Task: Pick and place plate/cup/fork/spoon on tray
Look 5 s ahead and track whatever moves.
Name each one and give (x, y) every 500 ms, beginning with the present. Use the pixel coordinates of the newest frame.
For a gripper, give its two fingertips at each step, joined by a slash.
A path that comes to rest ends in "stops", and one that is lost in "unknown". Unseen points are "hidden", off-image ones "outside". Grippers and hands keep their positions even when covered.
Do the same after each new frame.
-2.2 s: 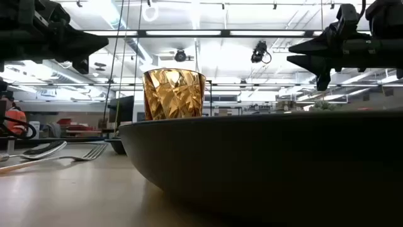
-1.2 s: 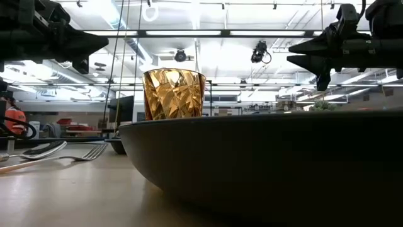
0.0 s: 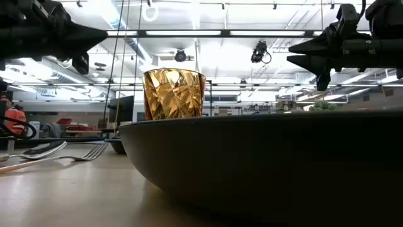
gold faceted cup: (174, 117) (174, 117) (174, 117) (174, 117) (174, 117) (174, 117) (174, 117) (173, 117) (173, 107) (174, 90) (216, 81)
robot's left gripper: (108, 35)/(108, 34) (108, 33)/(108, 33) (116, 46)/(116, 45) (133, 58)/(132, 52) (140, 68)/(139, 60) (158, 72)/(158, 58) (170, 78)/(173, 66) (169, 95)/(172, 89) (164, 97)/(165, 96) (169, 83)/(169, 83) (209, 71)/(209, 71)
robot's right gripper: (294, 65)/(293, 73) (294, 63)/(293, 70) (297, 58)/(294, 65) (293, 73)/(291, 79) (297, 68)/(294, 72) (299, 64)/(297, 66) (302, 71)/(299, 73) (301, 69)/(298, 72) (300, 65)/(298, 68) stops

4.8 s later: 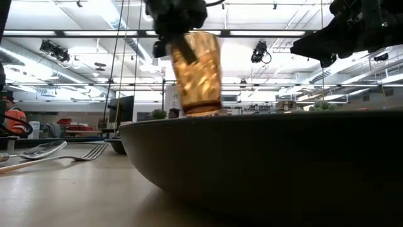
gold faceted cup: (196, 74) (228, 96) (235, 125) (238, 126) (238, 126) (246, 126) (253, 126) (259, 126) (263, 126) stops
robot's left gripper: (192, 65)/(193, 65) (228, 83)/(228, 83) (227, 109)/(228, 109) (231, 98)/(234, 96) (207, 109)/(208, 108) (224, 129)/(226, 129) (240, 124)/(242, 124) (251, 125)/(253, 125) (255, 122)/(257, 122) (252, 116)/(254, 116) (235, 131)/(236, 130)
robot's right gripper: (300, 63)/(297, 67) (301, 67)/(298, 70) (301, 67)/(298, 71) (300, 65)/(298, 69) (300, 63)/(297, 67) (300, 61)/(297, 66) (299, 58)/(296, 62) (300, 55)/(297, 60) (300, 54)/(297, 59) stops

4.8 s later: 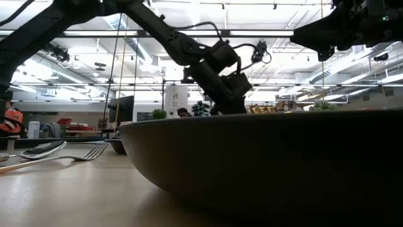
dark round plate: (286, 164) (286, 164) (286, 164) (286, 164) (286, 164) (286, 164) (264, 148) (246, 143) (271, 110) (253, 116) (239, 132)
robot's left gripper: (250, 126)/(251, 125) (209, 117)/(209, 116) (162, 104)/(160, 102) (122, 131)/(122, 131) (185, 111)/(191, 102) (184, 142)/(194, 136) (187, 146)/(191, 143) (190, 144)/(191, 144) (210, 101)/(211, 101) (202, 111)/(203, 110) (202, 135)/(203, 134)

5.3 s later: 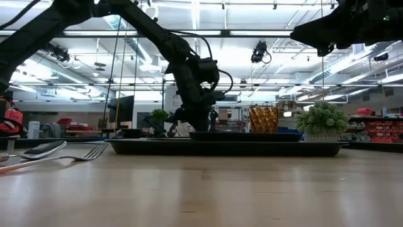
dark round plate: (244, 139) (256, 139) stops
metal fork with orange handle: (47, 160) (47, 160) (47, 160) (47, 160) (47, 160) (47, 160) (47, 160) (47, 160) (46, 159) (44, 158) (58, 146)
robot's left gripper: (206, 137)/(207, 136) (206, 133)/(211, 131) (184, 115)/(190, 113) (165, 106)/(167, 107) (129, 85)/(130, 88) (85, 122)/(86, 123) (76, 140)/(82, 139) (61, 147)/(78, 143) (49, 165)/(65, 162) (46, 165)/(49, 165) (63, 152)/(64, 151)
robot's right gripper: (300, 49)/(297, 52) (300, 49)/(297, 52) (301, 50)/(297, 53) (304, 57)/(299, 60) (303, 55)/(299, 56) (302, 54)/(298, 55) (301, 49)/(297, 51) stops

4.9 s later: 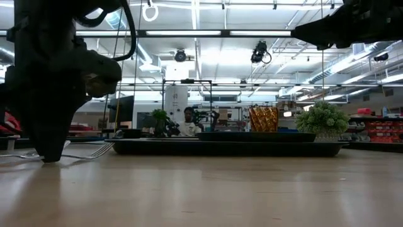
metal fork with orange handle: (45, 156) (104, 120) (149, 128) (161, 138) hidden hidden hidden hidden hidden hidden hidden
robot's left gripper: (51, 161)/(52, 161) (139, 118)/(141, 117) (165, 125)/(166, 125) (167, 134)/(169, 134) (162, 146)/(170, 145) (174, 135)/(178, 137) (186, 129)/(189, 130) (189, 138)/(190, 139) (184, 143)/(185, 144) (177, 143)/(178, 144) (173, 133)/(174, 134)

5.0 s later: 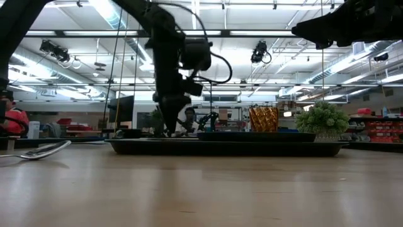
metal spoon with orange handle: (25, 153) (25, 153) (25, 153) (25, 153) (25, 153) (40, 148) (76, 134) (112, 120) (138, 118) (149, 132) hidden
robot's left gripper: (173, 133)/(174, 134) (100, 118)/(98, 118) (41, 112)/(41, 112) outside outside outside outside (106, 111)/(110, 111) (154, 114)/(157, 114) (150, 134)/(153, 134) (147, 138)/(152, 137)

